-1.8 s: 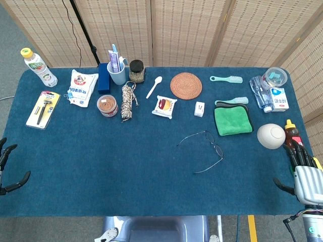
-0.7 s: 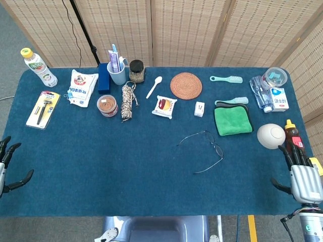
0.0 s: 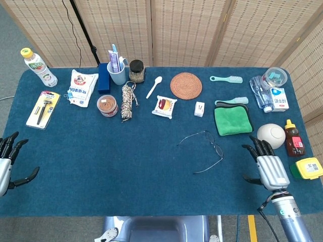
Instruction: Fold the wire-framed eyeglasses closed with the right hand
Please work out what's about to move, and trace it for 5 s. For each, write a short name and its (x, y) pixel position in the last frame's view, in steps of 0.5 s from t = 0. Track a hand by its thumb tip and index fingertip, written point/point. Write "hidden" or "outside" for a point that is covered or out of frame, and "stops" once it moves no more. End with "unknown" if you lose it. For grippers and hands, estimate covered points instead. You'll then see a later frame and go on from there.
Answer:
left robot hand: (38, 167)/(28, 140) (39, 166)/(28, 139) (37, 166)/(26, 139) (35, 165)/(24, 139) (33, 166)/(21, 139) (30, 166)/(18, 140) (28, 166)/(16, 140) (29, 166)/(16, 140) (29, 166)/(17, 140) (28, 166)/(16, 140) (25, 166)/(13, 140)
right robot hand: (243, 176)/(242, 146) (231, 173)/(228, 142) (226, 170)/(223, 141) (222, 167)/(218, 140) (220, 165)/(216, 140) (216, 164)/(213, 142) (213, 163)/(211, 142) (213, 160)/(212, 140) (215, 160)/(213, 140) (211, 160)/(208, 138) (197, 159)/(191, 135)

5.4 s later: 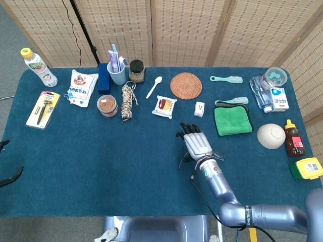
wire-framed eyeglasses: (205, 152) (205, 152) (208, 152) (210, 150) (211, 146) stops
left robot hand: (22, 167)/(9, 141) (19, 168)/(6, 142) (22, 168)/(9, 142) (25, 167)/(13, 141) stops
right robot hand: (182, 159)/(176, 136) (178, 159)/(172, 136) (190, 159)/(184, 135) (204, 159)/(199, 135) (216, 158)/(213, 135) (218, 153)/(216, 129) (213, 148)/(213, 126) (207, 144)/(210, 123) (202, 144)/(204, 132) (200, 146)/(200, 137) (201, 148)/(200, 139)

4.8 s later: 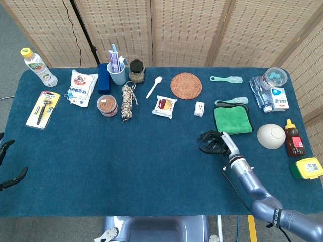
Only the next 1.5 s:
right robot hand: (200, 148)/(200, 138) (202, 149)/(201, 140) (202, 149)/(201, 136) (222, 156)/(222, 134)

